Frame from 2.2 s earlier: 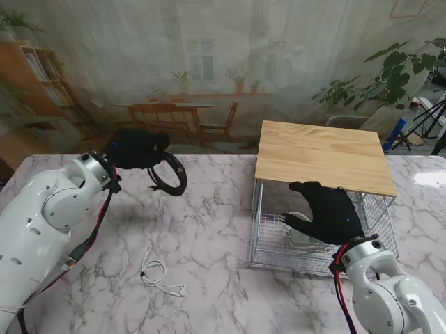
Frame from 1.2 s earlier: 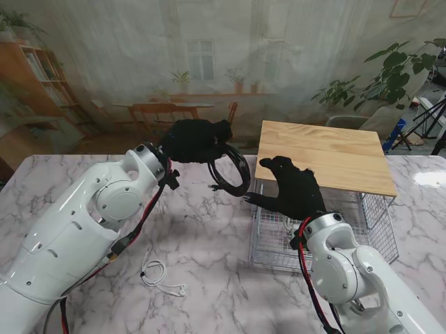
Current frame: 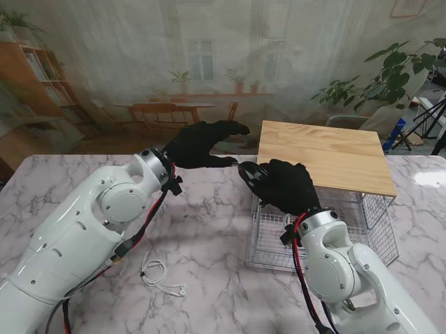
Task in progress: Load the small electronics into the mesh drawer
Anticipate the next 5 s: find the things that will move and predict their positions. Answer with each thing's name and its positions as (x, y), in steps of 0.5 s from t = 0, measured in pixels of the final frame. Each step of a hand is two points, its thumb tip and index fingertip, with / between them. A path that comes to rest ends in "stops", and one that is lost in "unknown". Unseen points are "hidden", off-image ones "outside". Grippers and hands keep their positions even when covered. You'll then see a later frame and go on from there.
coiled black cable: (261, 182) (286, 208) (309, 225) (306, 229) (304, 222) (303, 212) (301, 222) (295, 223) stops
left hand: (237, 162)/(249, 132) (207, 168)/(215, 147) (192, 182)/(198, 162) (190, 184)/(195, 164) (188, 184)/(194, 164) (187, 185)/(193, 165) (185, 186)/(190, 166) stops
right hand: (251, 182)/(248, 167) (290, 193)/(293, 180) (307, 207)/(310, 195) (298, 208)/(302, 197) (298, 203)/(300, 192) (300, 198)/(302, 186) (295, 204)/(297, 193) (291, 217)/(293, 197) (290, 212)/(295, 196) (295, 205)/(300, 196) (296, 219)/(298, 206)

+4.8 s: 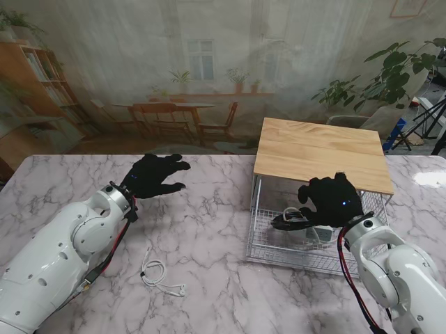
coiled black cable: (293, 222) (293, 230) stops
left hand: (185, 186)/(190, 167) (185, 189)/(190, 170) (184, 191)/(188, 172) (174, 214)/(184, 191) (168, 238)/(180, 213) (162, 253)/(174, 230) (155, 263)/(168, 241) (154, 268)/(167, 247) (155, 269)/(166, 250) (154, 266)/(165, 250) (153, 262)/(164, 250)
right hand: (300, 211)/(302, 200) (291, 232)/(293, 216) (290, 226)/(289, 215) (293, 223)/(295, 212) (298, 223)/(302, 212) (303, 223)/(308, 212) (304, 223)/(310, 212) stops

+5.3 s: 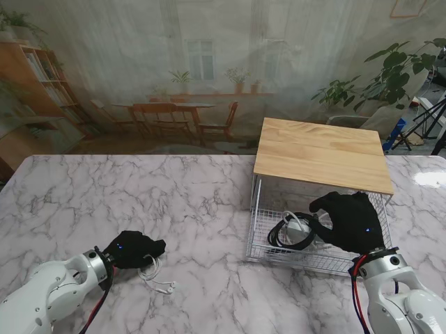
white wired earphones: (154, 272) (155, 253) (173, 217) (204, 195) (229, 183) (242, 181) (250, 179) (257, 180) (269, 185) (291, 194) (311, 183)
left hand: (153, 260)/(164, 250) (152, 236)/(162, 228) (173, 204)/(182, 196) (203, 181)/(213, 171) (228, 167)/(239, 157) (243, 166)/(254, 156) (250, 165)/(262, 156) (255, 166)/(267, 150) (253, 166)/(263, 142) (217, 163)/(223, 141) (200, 175)/(204, 155)
right hand: (308, 223)/(311, 210) (307, 222)/(310, 209) (302, 221)/(306, 208) (282, 215)/(288, 194) (265, 206)/(273, 180) (250, 197)/(261, 168) (240, 188)/(256, 164) (249, 182)/(262, 166) (269, 184)/(275, 173) (298, 192)/(303, 181) (319, 183)/(324, 172)

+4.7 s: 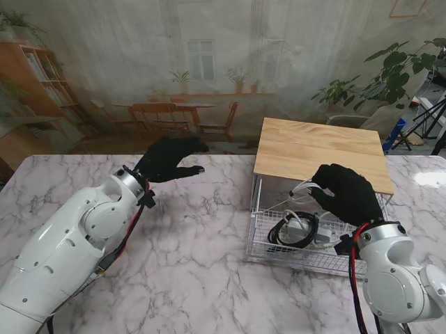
coiled black cable: (292, 231) (292, 231) (292, 231) (292, 231) (292, 231) (292, 231) (292, 231) (292, 231) (291, 230) (291, 227) (292, 218)
white wired earphones: (298, 193) (321, 175) (337, 193) (340, 205) (339, 217) (337, 227) (335, 237) (333, 238) (332, 238) (331, 235) (332, 226)
wire mesh drawer: (311, 235) (311, 235) (311, 235) (311, 235) (311, 235) (311, 235) (311, 235) (311, 234) (310, 233) (310, 230) (310, 222)
white charger with cord: (312, 230) (312, 230) (312, 230) (312, 230) (312, 230) (312, 230) (312, 230) (312, 230) (312, 230) (312, 227) (312, 218)
left hand: (204, 170)/(208, 149) (197, 179)/(200, 159) (195, 182)/(198, 164) (196, 186)/(199, 168) (198, 189)/(200, 171) (197, 190)/(199, 173) (195, 191)/(198, 174) (194, 192)/(196, 175) stops
right hand: (309, 191)/(314, 180) (325, 177)/(331, 166) (337, 186)/(342, 176) (341, 202)/(346, 192) (341, 215)/(344, 204) (321, 231)/(325, 213) (302, 247)/(307, 222) (299, 254)/(301, 232) (301, 259)/(298, 244) (301, 252)/(297, 242) (303, 241)/(299, 232)

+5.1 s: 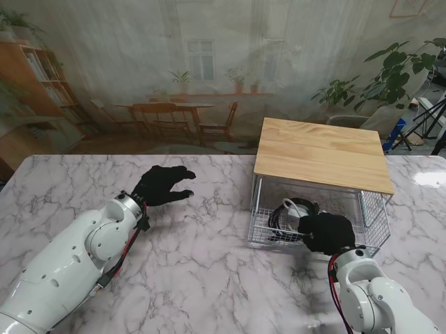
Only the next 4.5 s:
coiled black cable: (293, 216) (293, 207) (294, 199) (295, 194) stops
white wired earphones: (332, 224) (332, 215) (332, 206) (332, 201) stops
wire mesh drawer: (310, 220) (310, 211) (310, 203) (311, 198) stops
white charger with cord: (312, 216) (312, 208) (312, 199) (313, 194) stops
left hand: (194, 193)/(195, 177) (194, 193)/(196, 177) (195, 193)/(197, 177) (194, 194)/(196, 177) (194, 194)/(196, 177) (193, 194)/(195, 177) (193, 193)/(195, 176) (193, 187)/(195, 170) (194, 188)/(194, 170) (189, 202)/(189, 184)
right hand: (303, 239)/(300, 230) (303, 228)/(299, 218) (303, 218)/(300, 209) (303, 210)/(301, 202) (303, 206)/(302, 197) (297, 214)/(300, 199) (286, 220)/(291, 202) (265, 210)/(266, 191) (246, 191)/(245, 173) (248, 194)/(247, 181)

